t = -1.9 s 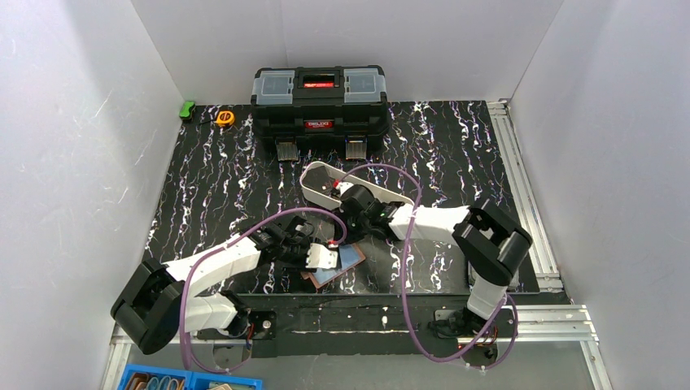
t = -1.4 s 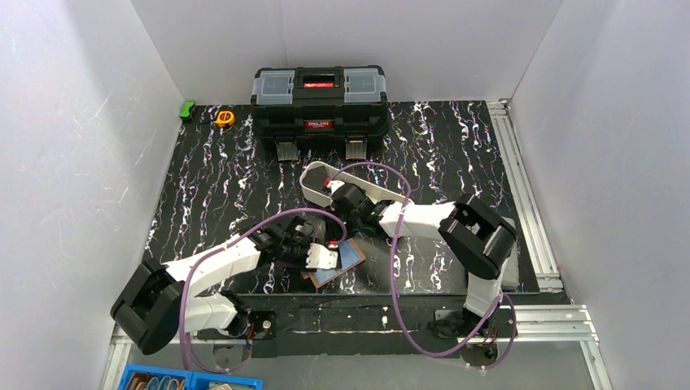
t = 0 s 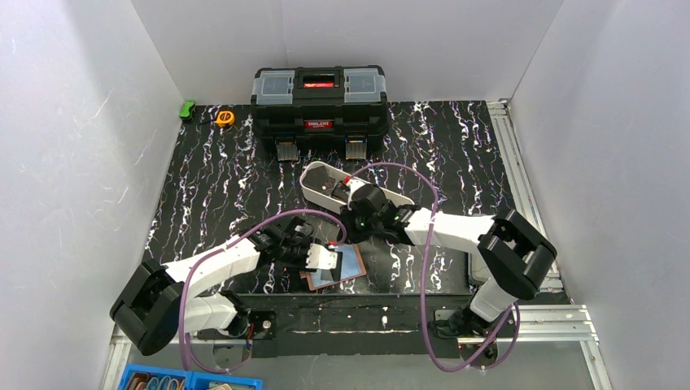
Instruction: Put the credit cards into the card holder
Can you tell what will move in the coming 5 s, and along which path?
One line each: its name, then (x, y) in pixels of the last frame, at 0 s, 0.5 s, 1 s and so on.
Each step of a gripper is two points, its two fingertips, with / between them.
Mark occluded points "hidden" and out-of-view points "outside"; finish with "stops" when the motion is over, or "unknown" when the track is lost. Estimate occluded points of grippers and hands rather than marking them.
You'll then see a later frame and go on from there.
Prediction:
right gripper: (342, 240)/(349, 243) (341, 244)/(349, 248) (341, 248)/(348, 252) (340, 249)/(348, 253) (339, 255)/(345, 260) (336, 265)/(342, 271) (333, 266)/(340, 271) (335, 268)/(342, 272) (340, 254)/(348, 259) (334, 245)/(342, 250) (327, 237)/(335, 242)

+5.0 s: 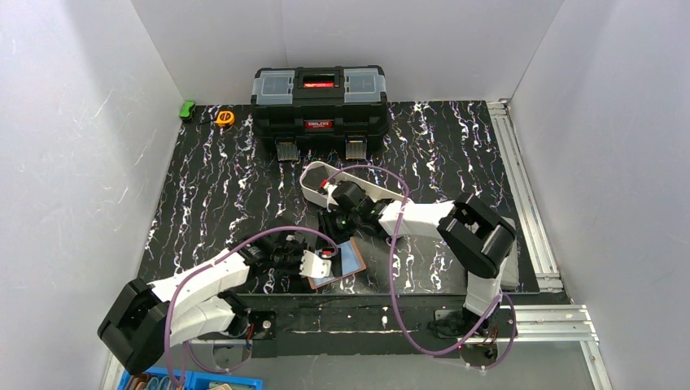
right gripper: (327, 237)/(335, 242) (331, 237)/(339, 242) (334, 236)/(342, 242) (338, 241)/(346, 246) (341, 251)/(350, 255) (343, 255)/(351, 259) stops

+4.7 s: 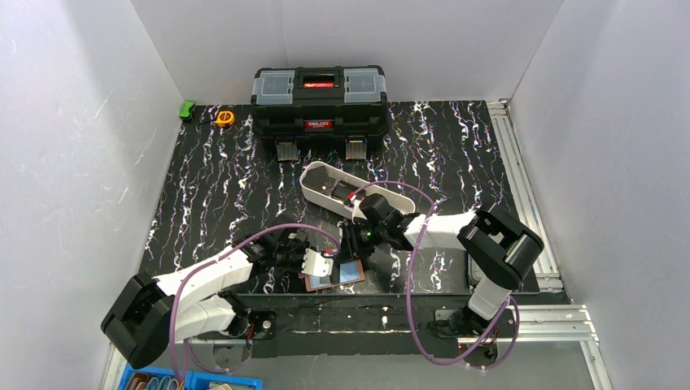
brown card holder with blue sleeves: (334, 270) (334, 270) (334, 270) (334, 270) (334, 270) (333, 270) (330, 268) (327, 267) (324, 266) stops
dark credit card: (332, 269) (330, 269) (323, 271) (321, 271) (321, 271) (319, 271) (315, 270) (312, 269) (309, 268) stops
left gripper: (332, 273)/(333, 262) (331, 273)/(332, 262) (328, 273)/(330, 262) (328, 273)/(330, 262) (328, 273)/(330, 262) (333, 247)/(333, 237) (327, 248)/(329, 237) (318, 255)/(322, 246) (308, 263)/(315, 254) stops
right gripper: (339, 257)/(347, 260) (338, 257)/(346, 260) (336, 257)/(345, 261) (334, 257)/(343, 261) (333, 257)/(342, 261) (340, 264)/(349, 267) (343, 266)/(351, 269) (344, 266)/(352, 270) (346, 266)/(354, 270) stops

